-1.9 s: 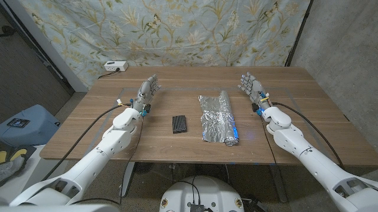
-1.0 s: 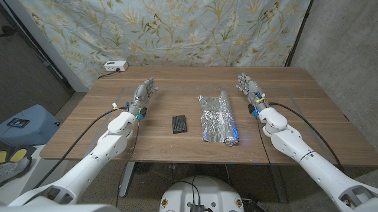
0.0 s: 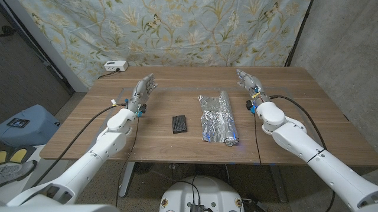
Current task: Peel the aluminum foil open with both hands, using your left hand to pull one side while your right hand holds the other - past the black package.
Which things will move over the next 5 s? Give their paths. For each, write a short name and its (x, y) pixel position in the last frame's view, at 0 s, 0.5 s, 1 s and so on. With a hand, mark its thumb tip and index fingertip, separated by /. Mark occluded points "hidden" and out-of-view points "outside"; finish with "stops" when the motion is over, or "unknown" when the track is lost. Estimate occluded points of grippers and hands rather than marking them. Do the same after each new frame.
left hand: (152, 74)/(154, 77) (153, 73)/(155, 77) (154, 72)/(155, 77) (152, 72)/(155, 76) (151, 72)/(153, 76) (149, 72)/(151, 76) (148, 72)/(150, 76) (147, 73)/(150, 77) (146, 71)/(148, 75) stops
right hand: (237, 69)/(238, 74) (234, 71)/(238, 75) (230, 74)/(234, 77) (225, 78)/(230, 79) (224, 80)/(229, 82) (224, 81)/(228, 84) (223, 82)/(227, 85) (221, 82)/(225, 84) (219, 84)/(224, 87) (219, 88)/(224, 90) (219, 91)/(225, 94)

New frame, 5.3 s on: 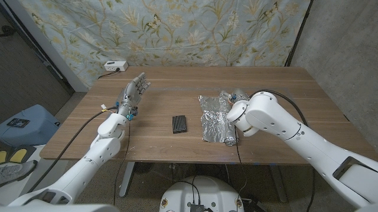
right hand: (221, 93)/(227, 97) (222, 97)/(229, 101) (223, 102)/(232, 104) (225, 107)/(236, 108) (226, 108)/(237, 110) (226, 110)/(237, 112) (225, 111)/(237, 113) (224, 111)/(237, 113) (223, 112)/(236, 113) (222, 113)/(235, 113) (221, 114)/(234, 113)

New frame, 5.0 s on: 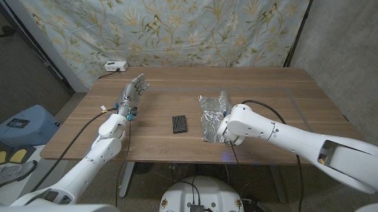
aluminum foil roll: (220, 118) (219, 118) (219, 118) (219, 119) (218, 119) (217, 119) (217, 118) (217, 116) (218, 113) (221, 109) (223, 105)
left hand: (143, 74)/(145, 78) (143, 74)/(145, 78) (143, 74)/(145, 78) (144, 74)/(145, 78) (144, 75)/(146, 79) (145, 76)/(148, 79) (146, 77)/(148, 80) (148, 77)/(150, 80) (152, 76)/(154, 80) (155, 76)/(157, 79) (158, 75)/(160, 79)
right hand: (221, 114)/(234, 113) (220, 114)/(233, 112) (220, 115)/(232, 112) (219, 114)/(230, 111) (218, 113)/(228, 110) (217, 112)/(227, 109) (217, 111)/(225, 108) (217, 108)/(225, 106) (219, 105)/(227, 103) (221, 102)/(229, 100) (223, 99)/(232, 97)

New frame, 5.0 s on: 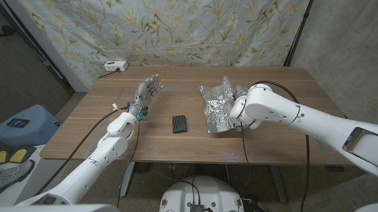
aluminum foil roll: (223, 105) (227, 102) (231, 99) (234, 96) (234, 95) (234, 93) (233, 91) stops
left hand: (158, 75)/(160, 79) (163, 75)/(165, 79) (169, 74)/(171, 78) (174, 74)/(176, 78) (177, 73)/(179, 77) (181, 73)/(182, 77) (185, 72)/(188, 77) (191, 71)/(195, 78) (198, 70)/(201, 80) (204, 71)/(208, 82) (208, 72)/(213, 83)
right hand: (223, 99)/(232, 97) (226, 97)/(234, 94) (228, 94)/(237, 91) (231, 92)/(240, 89) (231, 90)/(240, 87) (230, 88)/(239, 86) (229, 87)/(238, 84) stops

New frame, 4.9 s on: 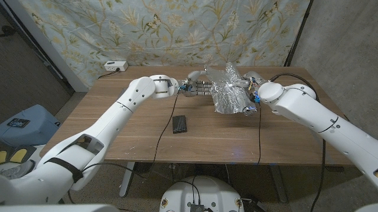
left hand: (207, 72)/(212, 83) (211, 74)/(216, 85) (213, 76)/(219, 86) (215, 79)/(220, 86) (216, 82)/(221, 86) (217, 83)/(221, 85) (220, 83)/(223, 85) (221, 84)/(224, 86) (220, 85)/(223, 87) (218, 86)/(221, 88) (216, 87)/(219, 89)
right hand: (227, 85)/(236, 82) (229, 85)/(238, 83) (231, 85)/(239, 83) (232, 85)/(240, 83) (234, 84)/(240, 82) (236, 82)/(241, 81) (237, 79)/(242, 79) (239, 79)/(242, 81) (239, 81)/(241, 83) stops

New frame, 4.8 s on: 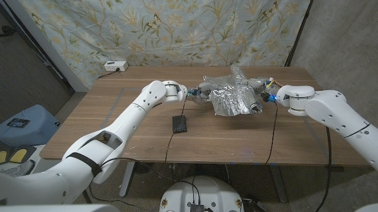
left hand: (216, 87)/(219, 89) (215, 87)/(218, 89) (214, 88)/(217, 89) (213, 87)/(215, 89) (210, 86)/(213, 88) (208, 86)/(211, 88) (208, 86)/(211, 88) (207, 86)/(210, 88) (207, 86)/(210, 88) stops
right hand: (240, 82)/(240, 85) (242, 82)/(240, 86) (243, 82)/(239, 86) (244, 82)/(239, 87) (244, 82)/(238, 86) (244, 81)/(238, 86) (243, 80)/(237, 86) (243, 79)/(237, 86) (242, 78)/(237, 86) (244, 76)/(238, 86) (246, 75)/(239, 85)

